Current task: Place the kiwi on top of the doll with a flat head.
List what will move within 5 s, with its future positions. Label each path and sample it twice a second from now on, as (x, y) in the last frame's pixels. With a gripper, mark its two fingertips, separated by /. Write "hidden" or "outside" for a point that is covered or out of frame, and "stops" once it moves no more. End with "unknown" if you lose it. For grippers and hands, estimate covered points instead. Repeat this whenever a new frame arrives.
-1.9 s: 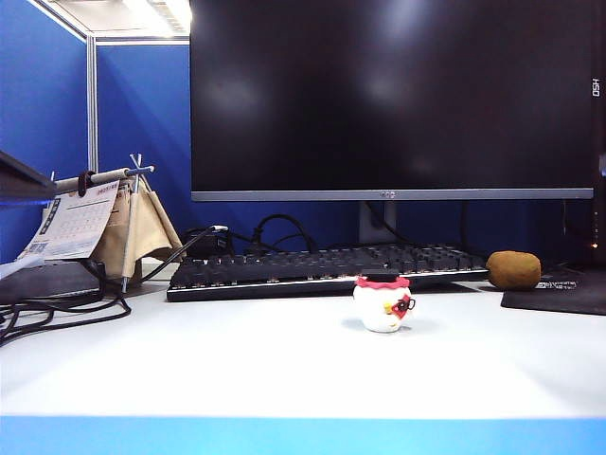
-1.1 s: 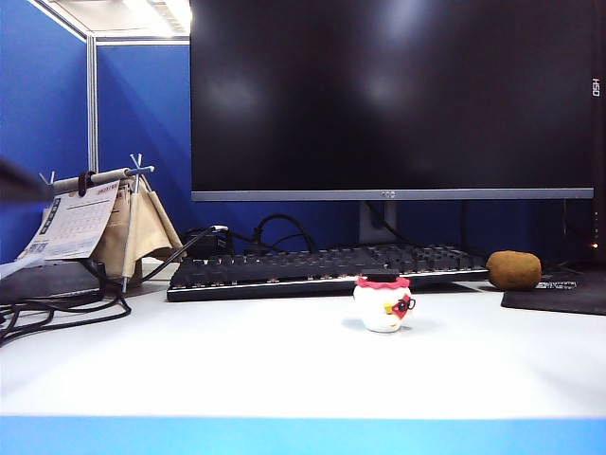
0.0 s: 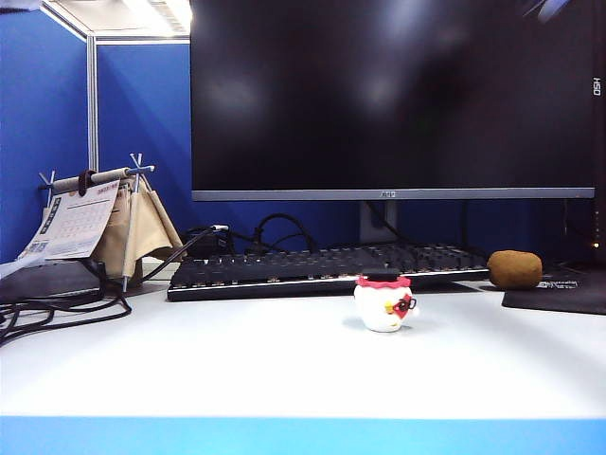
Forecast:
brown kiwi: (513, 270) (513, 270) (514, 270) (518, 269) (541, 266) (541, 274) (550, 275) (565, 272) (582, 282) stops
robot's left gripper: (41, 2)/outside (30, 62)/outside (33, 55)/outside (32, 57)/outside (37, 39)/outside (42, 12)/outside (42, 14)/outside (40, 17)/outside (41, 16)/outside (43, 10)/outside (42, 11)/outside
robot's right gripper: (525, 7)/(544, 11) (558, 179)/(590, 153) (518, 225)/(560, 209) (481, 270)/(519, 263) (520, 277)/(566, 272) (518, 245)/(579, 247) (502, 240)/(559, 238) (525, 288)/(581, 280) (572, 306)/outside (545, 298)/(604, 289) (558, 299)/(596, 293)

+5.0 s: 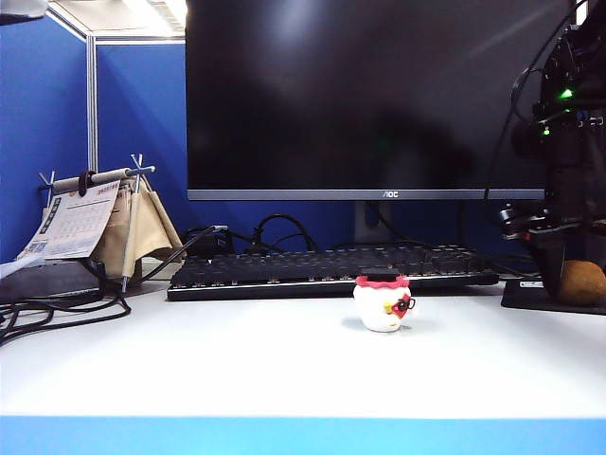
brown kiwi: (579, 282) (516, 203) (482, 2) (397, 4) (386, 134) (389, 196) (381, 219) (377, 237) (386, 241) (391, 242) (386, 242)
robot's left gripper: (42, 11)/outside (43, 10)/outside outside outside (37, 19)/outside (36, 24)/outside (36, 43)/outside (34, 49)/outside stops
robot's right gripper: (558, 299)/(595, 294) (491, 209)/(522, 218) outside/(484, 20) outside/(404, 17) (363, 164)/(394, 175) (367, 206)/(398, 216) (357, 221)/(387, 230) (354, 247)/(385, 256) (368, 253)/(399, 259) (368, 254)/(400, 261) (363, 252)/(395, 260)

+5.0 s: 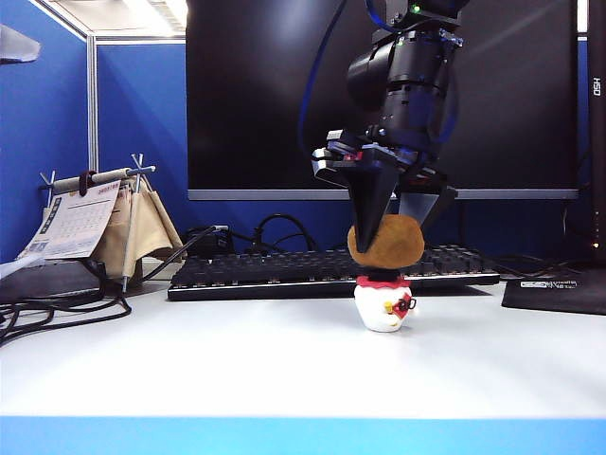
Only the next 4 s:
robot's left gripper: (34, 50)/outside (34, 50)/outside (34, 50)/outside (34, 50)/outside outside (13, 58)/(16, 54) (8, 129)/(12, 126) outside/(2, 238) outside
robot's right gripper: (363, 252)/(395, 260) (361, 251)/(396, 261) (357, 250)/(401, 262) (332, 209)/(385, 225) (367, 36)/(392, 49) outside outside outside outside

